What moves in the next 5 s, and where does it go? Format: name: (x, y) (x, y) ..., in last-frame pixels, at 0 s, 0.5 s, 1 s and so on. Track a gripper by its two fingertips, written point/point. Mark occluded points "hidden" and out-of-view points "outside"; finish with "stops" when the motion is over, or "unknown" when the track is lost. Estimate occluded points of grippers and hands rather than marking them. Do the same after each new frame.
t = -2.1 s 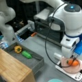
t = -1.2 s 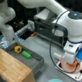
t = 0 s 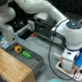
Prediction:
orange toy carrot: (73, 63) (73, 63) (73, 63) (73, 63) (73, 63) hidden hidden hidden (75, 61) (75, 59) (75, 54)
gripper: (72, 68)/(77, 59) (70, 68)/(75, 60) (68, 68)/(73, 60) (68, 68)/(73, 60) (68, 68)/(73, 60) (69, 67)/(73, 62) (70, 66)/(73, 63) (71, 66)/(73, 62) (71, 65)/(74, 61) (72, 62)/(74, 59) (72, 55)/(74, 52)

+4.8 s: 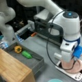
orange toy carrot: (75, 56) (75, 51) (73, 46) (71, 44) (69, 45) (68, 45) (66, 44) (65, 44) (65, 44) (66, 44) (64, 44)
gripper: (72, 58)/(74, 55) (71, 54)/(73, 50) (69, 50)/(71, 47) (68, 48)/(70, 44) (67, 49)/(68, 45) (67, 50)/(67, 46) (68, 47)/(65, 44) (68, 47)/(64, 44) (68, 47)/(64, 45) (69, 47)/(63, 45) (68, 47)/(62, 45)

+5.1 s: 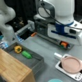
orange toy carrot: (64, 44) (53, 43) (46, 45) (40, 47) (36, 51) (34, 54) (29, 55) (25, 56) (25, 56) (26, 55) (30, 57)
gripper: (67, 47)/(61, 45) (56, 46)/(51, 44) (48, 47)/(44, 45) (43, 50)/(39, 48) (39, 54)/(35, 52) (38, 55)/(33, 53) (33, 56)/(29, 55) (29, 58)/(25, 56) (29, 57)/(25, 56) (30, 57)/(26, 55) (31, 56)/(27, 55)

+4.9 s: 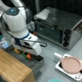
orange toy carrot: (29, 57) (34, 59) stops
gripper: (31, 56)/(27, 55) (36, 58)/(26, 55) (37, 59)/(27, 55) (38, 58)/(30, 54) (39, 56)/(33, 50) (40, 50)/(37, 43) (40, 46)/(40, 39) (41, 42)/(44, 35) (44, 37)/(50, 29) (46, 37)/(53, 29) (46, 37)/(53, 29)

